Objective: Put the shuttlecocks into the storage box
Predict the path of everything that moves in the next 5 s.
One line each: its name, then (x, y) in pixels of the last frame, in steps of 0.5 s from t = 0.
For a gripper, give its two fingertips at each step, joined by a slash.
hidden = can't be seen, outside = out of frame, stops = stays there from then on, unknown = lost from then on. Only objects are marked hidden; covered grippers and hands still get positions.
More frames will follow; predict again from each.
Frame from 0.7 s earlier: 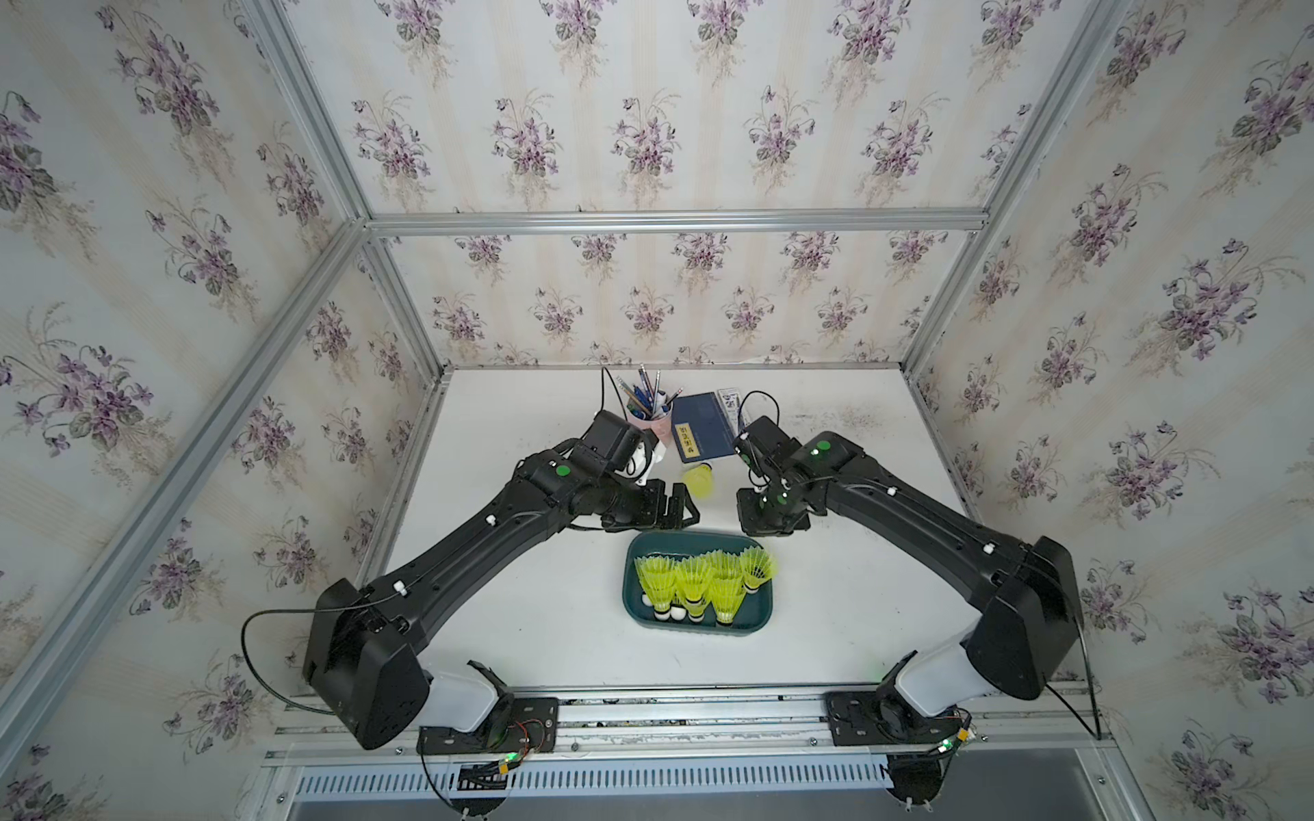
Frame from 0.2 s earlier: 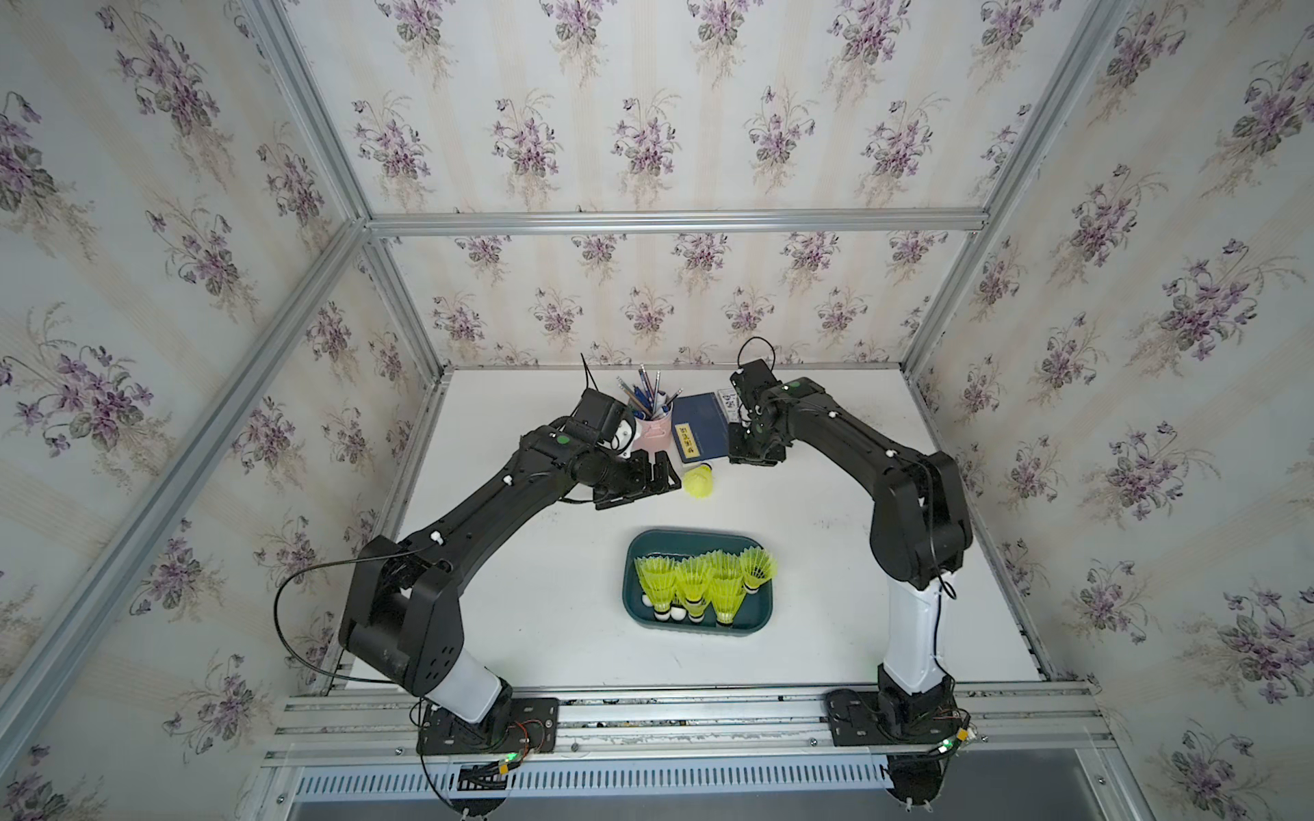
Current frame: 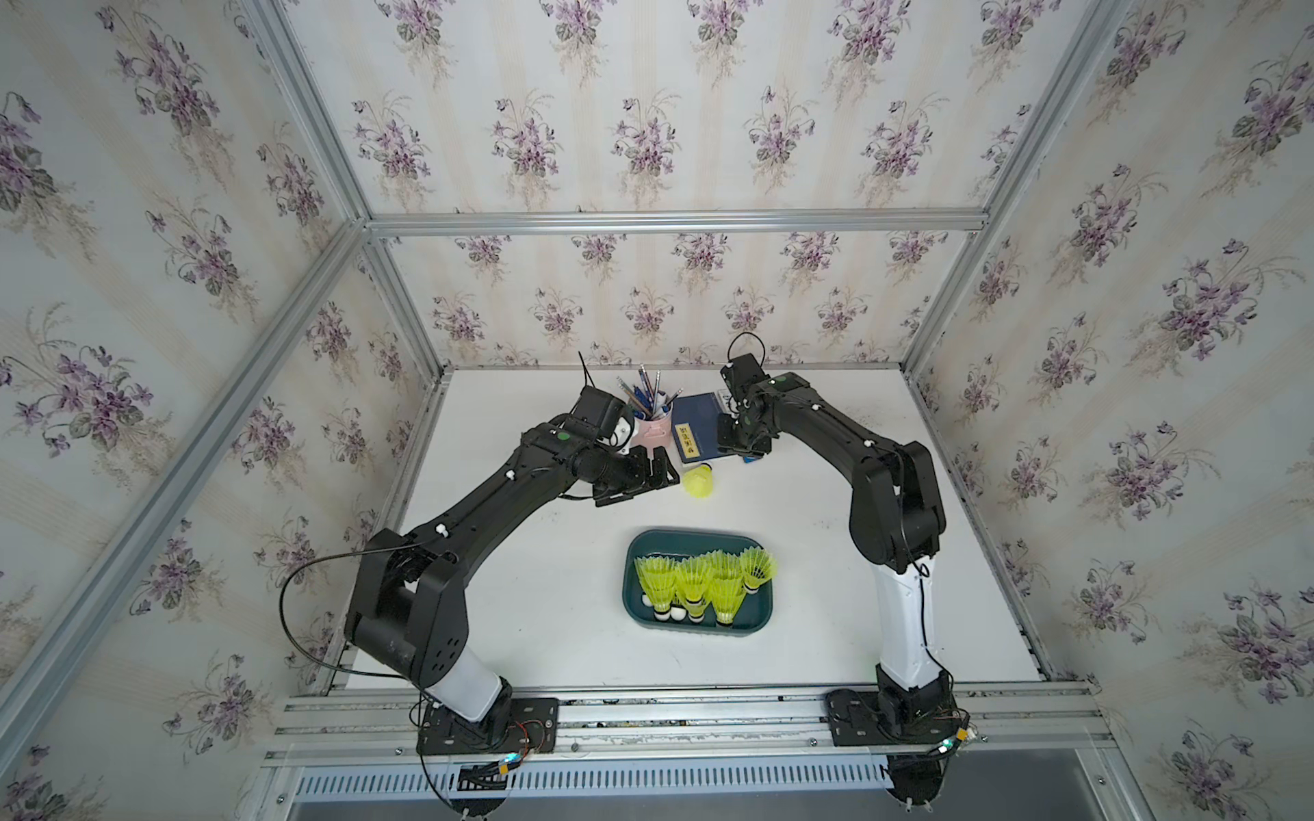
robot's left gripper: (634, 493)/(678, 479) (640, 473)/(679, 453) (639, 479)/(678, 459) (635, 485)/(674, 465) (640, 491)/(677, 472) (649, 499)/(686, 481) (657, 507)/(696, 497) (662, 514)/(704, 506) (648, 504)/(693, 494) stops
robot's right gripper: (718, 449)/(738, 452) (703, 450)/(723, 458) (707, 469)/(719, 477) (727, 489)/(732, 498) (743, 501)/(743, 511) (743, 479)/(741, 507) (747, 445)/(772, 457) (736, 506)/(757, 492) (726, 506)/(743, 488) (718, 503)/(732, 488) (725, 506)/(734, 499)

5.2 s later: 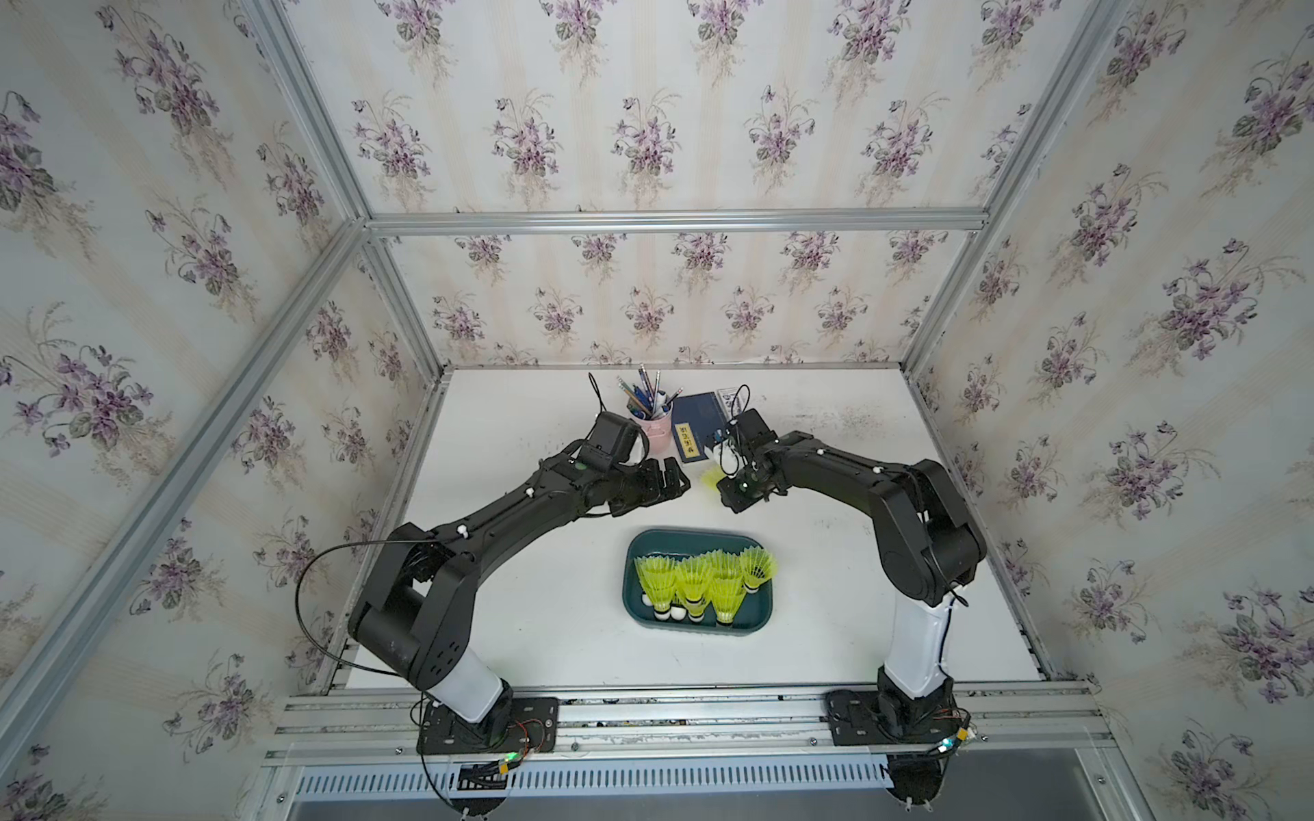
yellow shuttlecock: (717, 480) (735, 468) (747, 510) (752, 549) stops
robot's left gripper: (647, 499)/(689, 485) (657, 504)/(701, 496) (675, 532)/(721, 540) (691, 553)/(738, 571) (692, 552)/(739, 570) (693, 550)/(740, 569) (689, 546)/(737, 563) (656, 529)/(706, 538) (583, 539)/(634, 532) (505, 518)/(563, 502) (465, 509)/(522, 504)
robot's right gripper: (724, 502)/(733, 496) (733, 490)/(744, 486) (756, 543)/(769, 544) (756, 558)/(770, 559) (754, 562)/(767, 563) (750, 559)/(775, 560) (758, 544)/(773, 544) (770, 517)/(790, 520) (806, 521)/(860, 548) (845, 465)/(895, 493) (842, 483)/(895, 498)

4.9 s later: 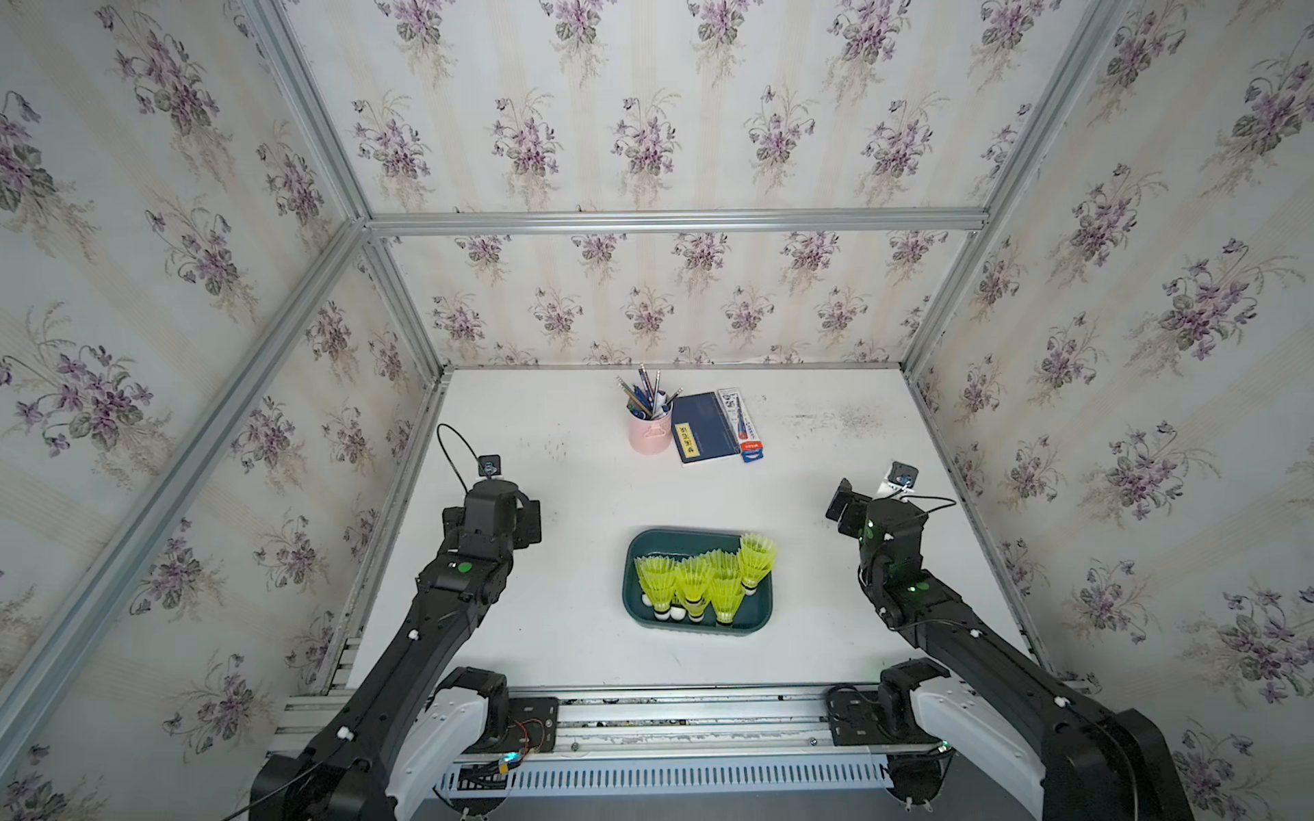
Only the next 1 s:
robot's left gripper: (467, 511)/(524, 506) (479, 484)/(531, 482) (492, 482)/(541, 482)

